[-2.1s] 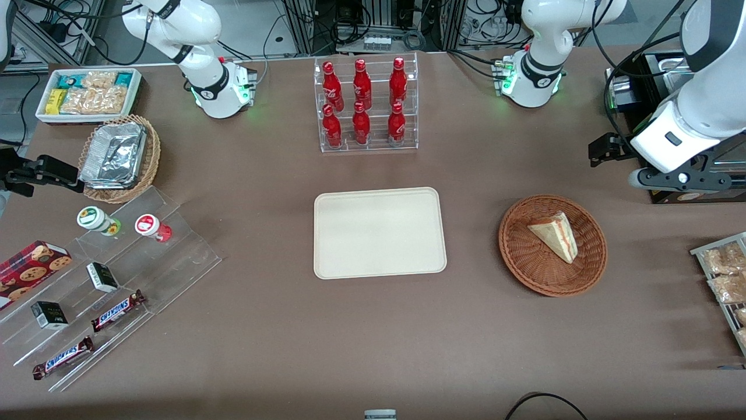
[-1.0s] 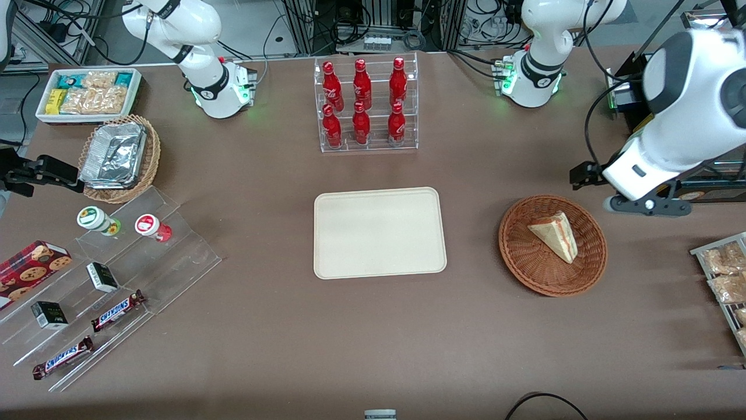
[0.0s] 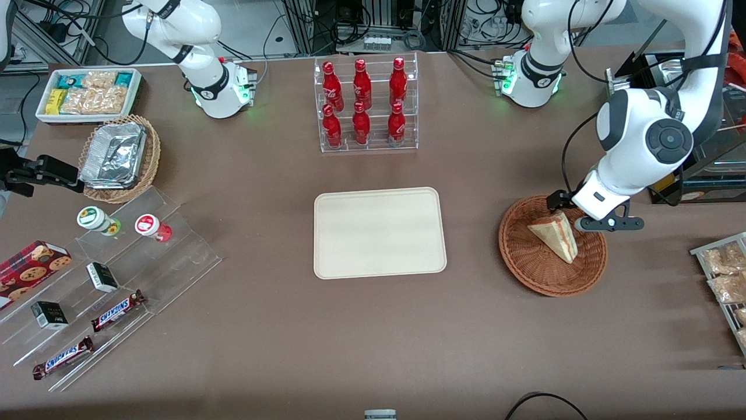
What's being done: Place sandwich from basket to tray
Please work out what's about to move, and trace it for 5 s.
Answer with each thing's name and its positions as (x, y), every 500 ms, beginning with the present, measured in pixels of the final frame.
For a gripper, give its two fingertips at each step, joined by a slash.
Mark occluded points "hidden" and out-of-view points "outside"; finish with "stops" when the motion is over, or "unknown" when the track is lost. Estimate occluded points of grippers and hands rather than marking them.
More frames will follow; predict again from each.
triangular sandwich: (556, 236) (556, 236) (556, 236) (556, 236) (556, 236) (556, 236) (556, 236) (557, 235) (558, 234) (545, 230) (485, 229)
gripper: (553, 211)/(589, 210) (553, 222)/(584, 213) (553, 233)/(577, 214) (552, 235)/(574, 214) (548, 232)/(569, 211) (545, 233)/(565, 213) (541, 237)/(562, 217) (544, 234)/(556, 222) (551, 227)/(557, 222) (539, 217)/(544, 214) (480, 210)/(486, 208)

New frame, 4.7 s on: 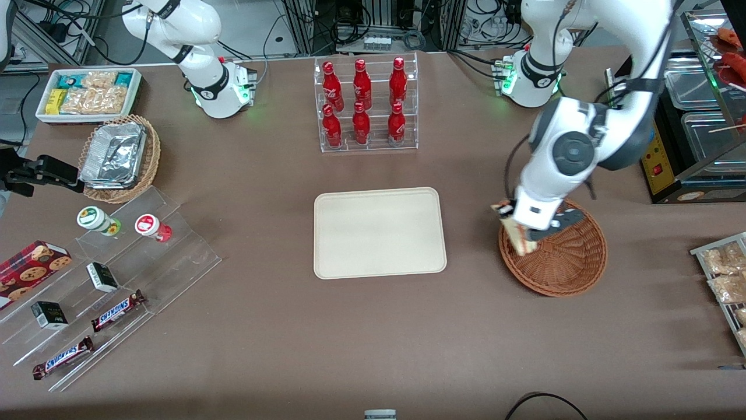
triangular sandwich: (518, 229) (455, 228) (410, 227) (398, 229) (388, 231) stops
gripper: (513, 214)/(518, 211) (451, 206)/(456, 205) (399, 204)/(405, 203) (382, 209)/(387, 209) (385, 217)/(390, 216) (380, 220)/(386, 219) (378, 220)/(383, 219) (374, 221)/(387, 219) (365, 222)/(395, 217) (364, 222)/(395, 217) (367, 217)/(398, 212)

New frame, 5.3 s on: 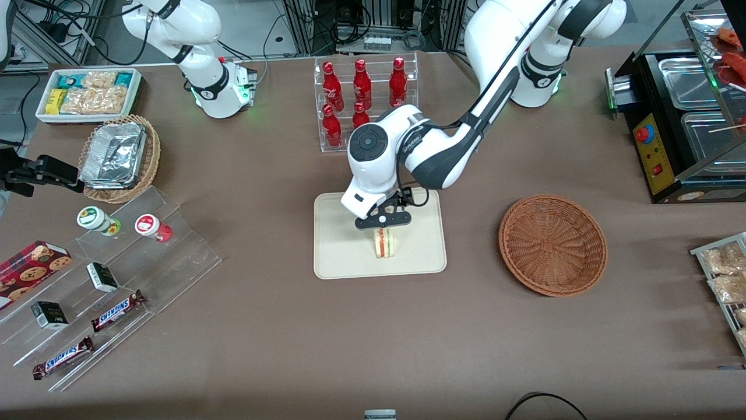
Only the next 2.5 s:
gripper: (369, 213)/(402, 209) (390, 214)/(424, 207) (426, 229)/(463, 222) (480, 228)/(520, 222) (552, 190)/(596, 190) (584, 151)/(630, 152)

